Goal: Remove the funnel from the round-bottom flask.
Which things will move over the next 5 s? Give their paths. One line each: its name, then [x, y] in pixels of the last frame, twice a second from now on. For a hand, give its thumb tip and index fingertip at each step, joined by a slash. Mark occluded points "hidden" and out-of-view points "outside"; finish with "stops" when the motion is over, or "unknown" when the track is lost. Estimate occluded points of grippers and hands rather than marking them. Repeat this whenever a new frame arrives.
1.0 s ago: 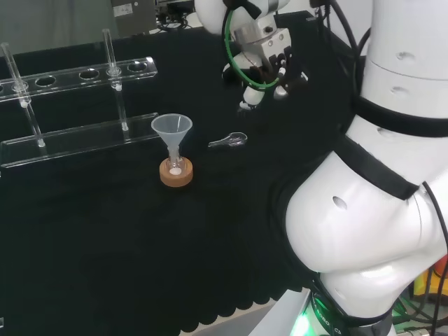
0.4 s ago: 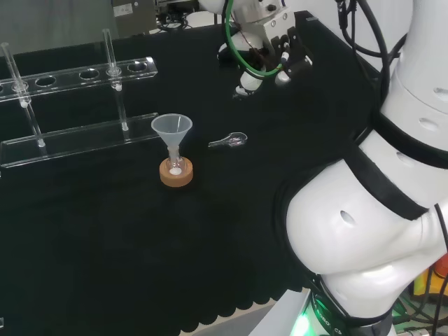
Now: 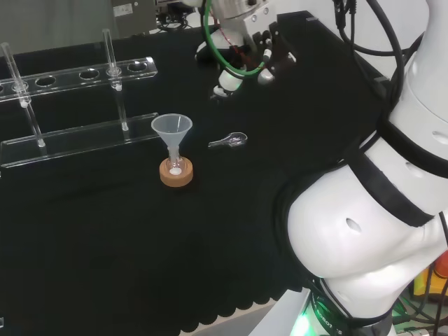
five-fingered robot hand: [214, 99]/[202, 62] [190, 106]/[179, 69] [172, 117]/[162, 79] [166, 125]/[157, 87] [168, 130]/[159, 94] [168, 134]/[160, 99] [166, 139]/[157, 104] [168, 143]/[157, 109] [170, 146]/[157, 114] [171, 148]/[158, 118] [174, 148]/[162, 121]

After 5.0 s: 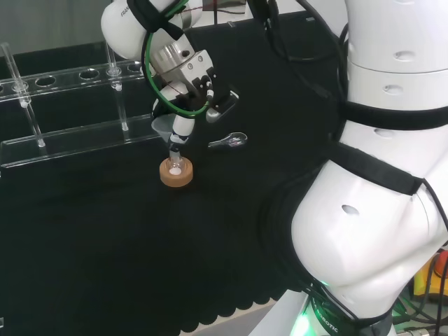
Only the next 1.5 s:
translucent plastic funnel: [172, 131] [170, 122] [168, 104] [167, 92]
five-fingered robot hand: [174, 148]/[162, 121] [171, 140]/[165, 116] [169, 123]/[163, 98] [169, 111]/[162, 86]

